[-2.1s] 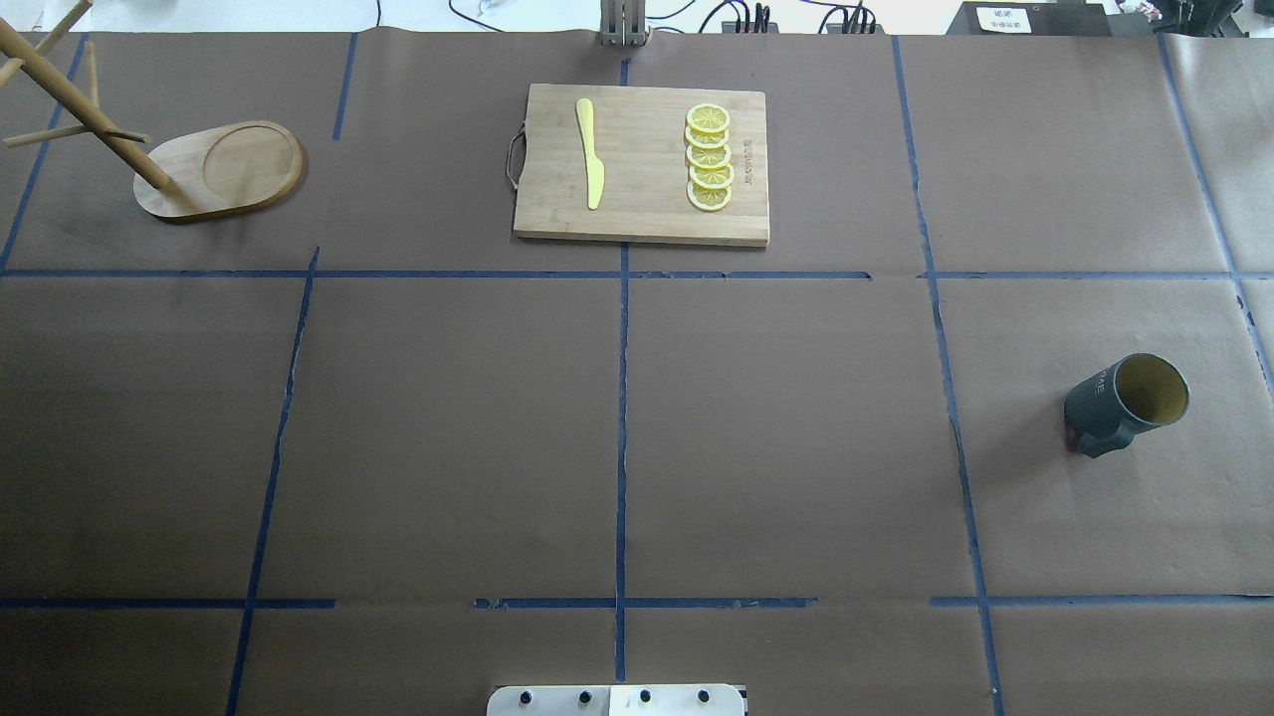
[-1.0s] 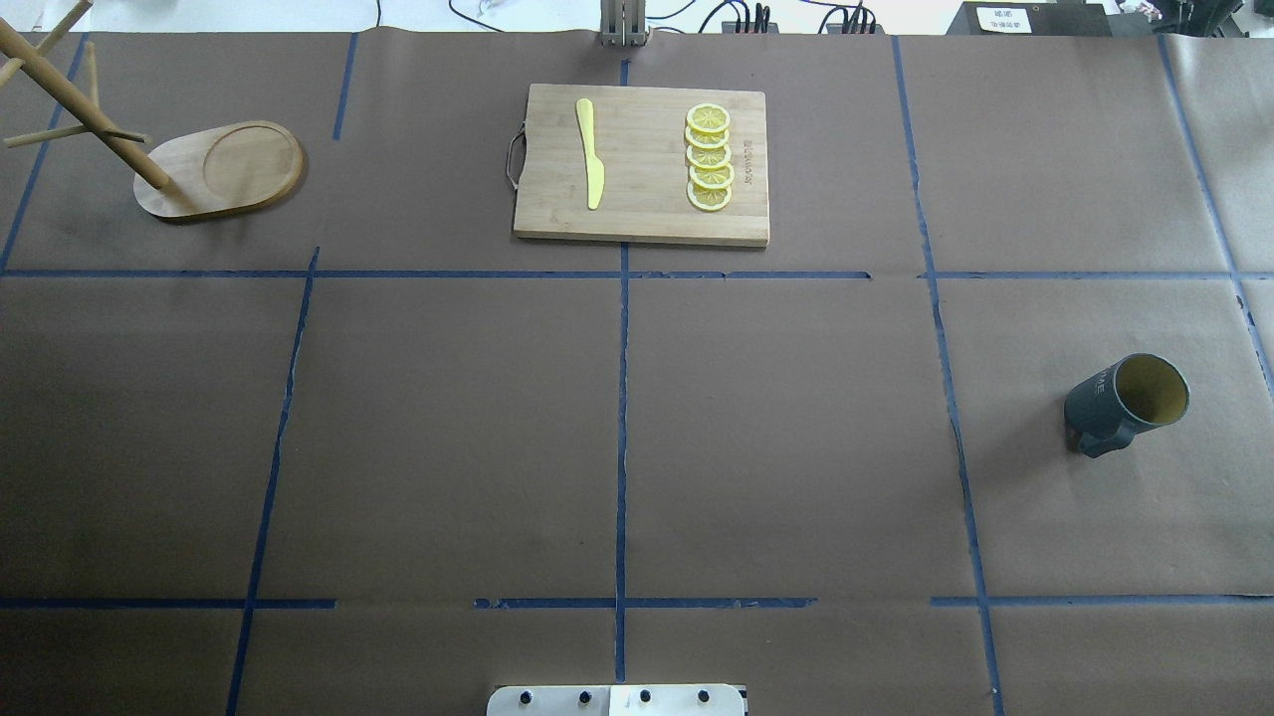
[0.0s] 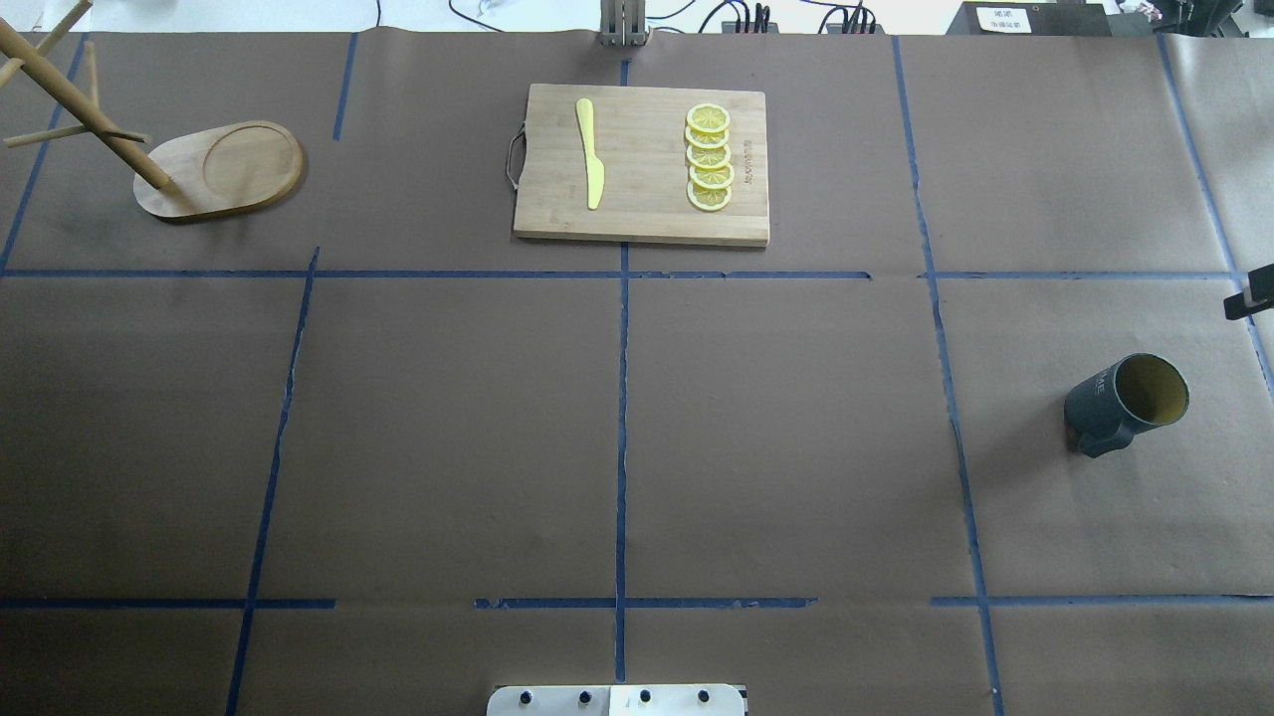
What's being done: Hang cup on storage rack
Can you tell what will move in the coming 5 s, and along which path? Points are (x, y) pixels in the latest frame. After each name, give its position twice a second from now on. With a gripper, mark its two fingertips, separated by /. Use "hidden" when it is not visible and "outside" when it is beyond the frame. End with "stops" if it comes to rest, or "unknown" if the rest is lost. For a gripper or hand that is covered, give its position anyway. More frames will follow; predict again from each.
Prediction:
dark blue mug: (1125, 404) (1125, 404) (1125, 404) (1125, 404) (1125, 404) (1117, 378) (1003, 299) (864, 328) (724, 357) (611, 380) (609, 381)
robot's right gripper: (1234, 308)/outside (1175, 345)/(1252, 361) (1157, 372)/(1235, 384) (1142, 391)/(1216, 402) (1152, 403)/(1188, 408) (1175, 385)/(1179, 386) (1053, 305)/(1057, 306) (811, 355)/(814, 357) (665, 387)/(668, 389) (653, 395)/(655, 397) (645, 393)/(650, 397)

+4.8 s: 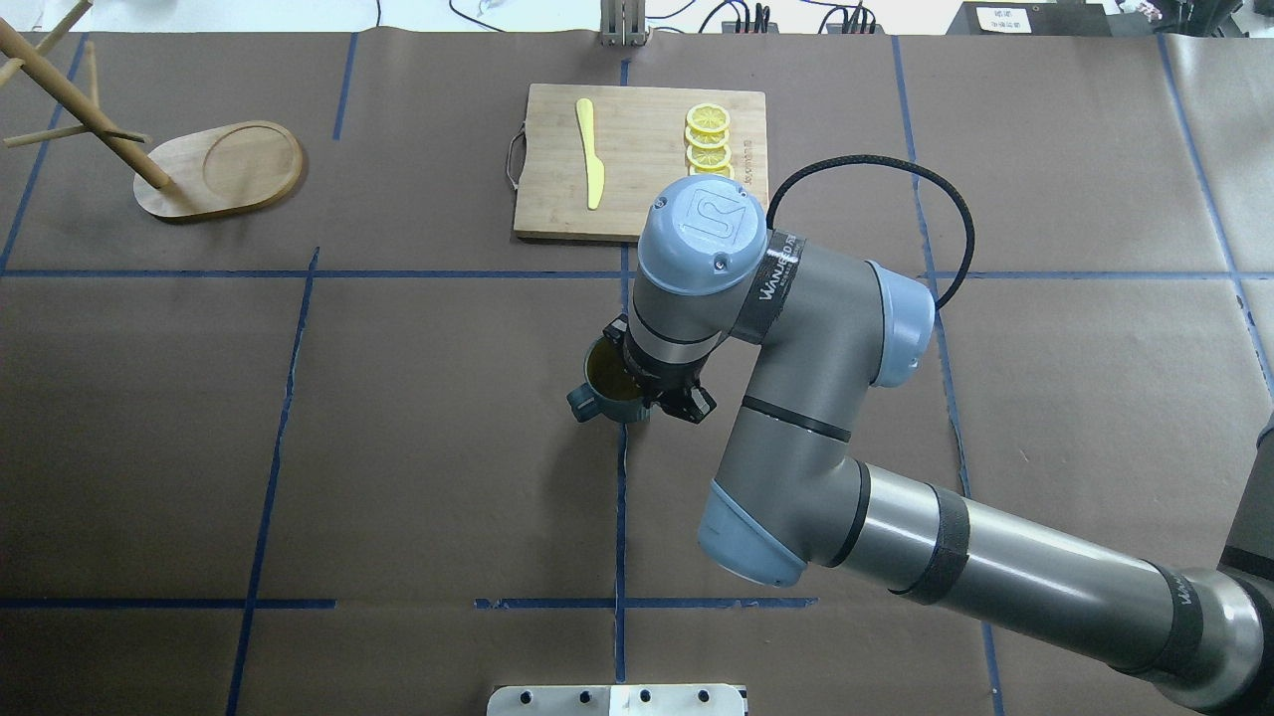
robot's left gripper: outside outside outside outside outside (41, 285)/(96, 336) (258, 292)/(299, 359) (384, 306)/(418, 368) (468, 333)/(501, 396) (511, 380)/(541, 446) (538, 388)/(566, 452)
robot's right gripper: (650, 395)/(653, 398) (636, 391)/(641, 396) (615, 379)/(654, 416) (609, 343)/(669, 402) (672, 300)/(736, 358) (794, 272)/(872, 310) (929, 237)/(1016, 256) (1002, 216)/(1090, 232) (1015, 211)/(1103, 228) (1017, 205)/(1105, 222) (1017, 201)/(1106, 218)

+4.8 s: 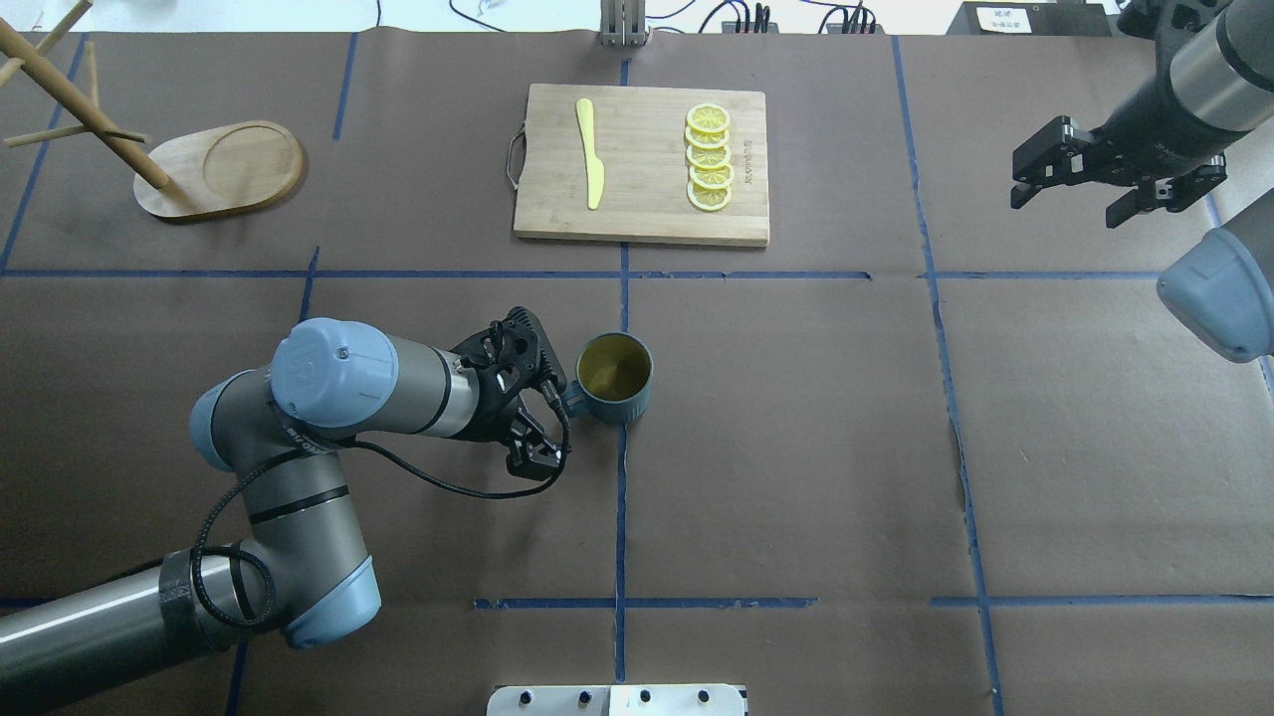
dark blue mug: (609, 378) (609, 378) (609, 378) (609, 378) (609, 378) (609, 378) (609, 377) (610, 375) (613, 360) (560, 249) (465, 106)
robot's left gripper: (532, 388)/(561, 453) (553, 385)/(581, 449) (563, 383)/(589, 442) (568, 386)/(584, 420) (565, 386)/(579, 416) (562, 387)/(576, 417) (560, 389)/(573, 417) (562, 397)/(569, 411) (566, 388)/(574, 402) (523, 291)/(534, 301) (431, 155)/(445, 157)

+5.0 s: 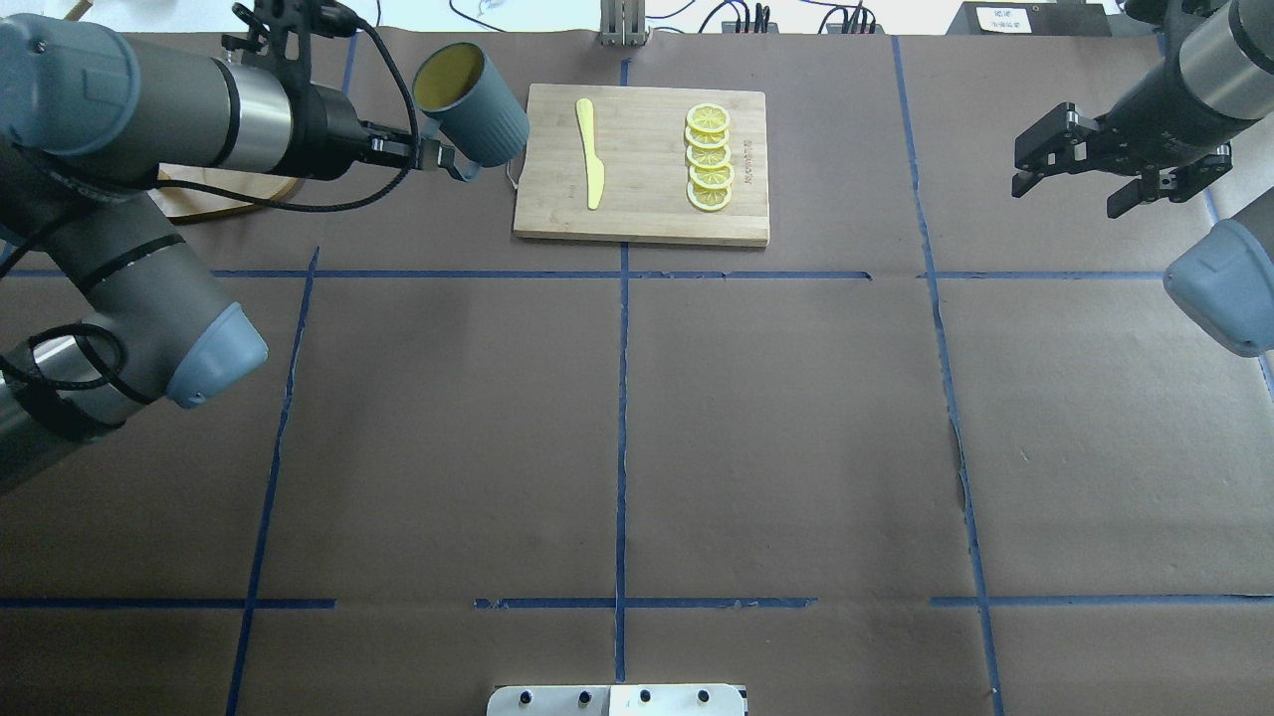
dark blue mug: (470, 109) (377, 34) hidden hidden hidden hidden hidden hidden hidden (115, 3) (115, 7)
robot's left gripper: (435, 159)/(450, 162) (343, 71)/(357, 65) (306, 26)/(315, 11) outside outside outside outside outside outside outside (110, 1)/outside
robot's right gripper: (1018, 191)/(1106, 209) (1018, 190)/(1107, 207) (1020, 186)/(1109, 203) (1023, 182)/(1112, 199) (1021, 174)/(1111, 190) (1015, 163)/(1105, 180) stops

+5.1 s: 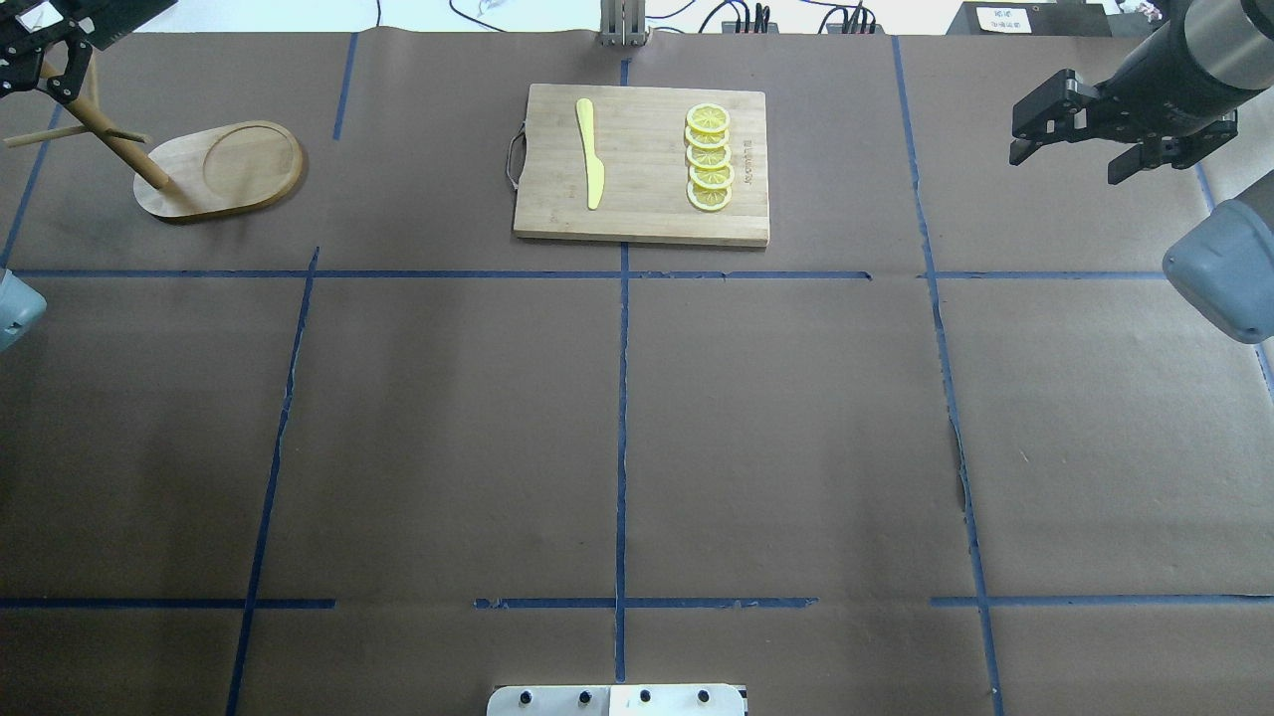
dark blue mug: (115, 8) (108, 18) (104, 28) (99, 35) stops
robot's left gripper: (107, 5)/outside (91, 18)/outside (87, 29)/(69, 11) (84, 35)/(67, 17) (87, 47)/(53, 13) (93, 64)/outside (47, 46)/outside outside outside outside outside
robot's right gripper: (1016, 158)/(1107, 174) (1017, 156)/(1109, 173) (1017, 155)/(1109, 171) (1012, 149)/(1104, 165) (1011, 148)/(1104, 164) (1011, 147)/(1103, 163) (1015, 147)/(1107, 164) (1036, 153)/(1129, 170) (1075, 167)/(1168, 184) (1114, 165)/(1210, 182) (1173, 183)/(1272, 185)

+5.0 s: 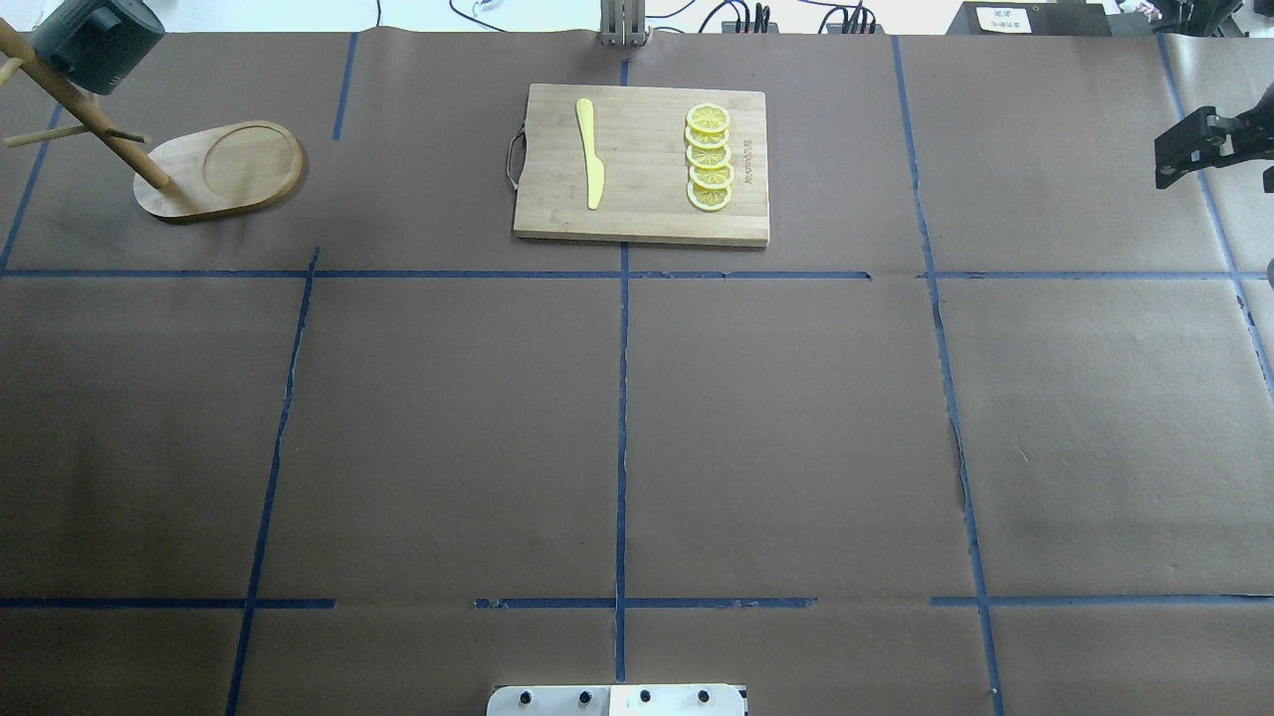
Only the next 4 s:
robot's right gripper: (1169, 182)/(1269, 184) outside outside outside outside outside outside stops

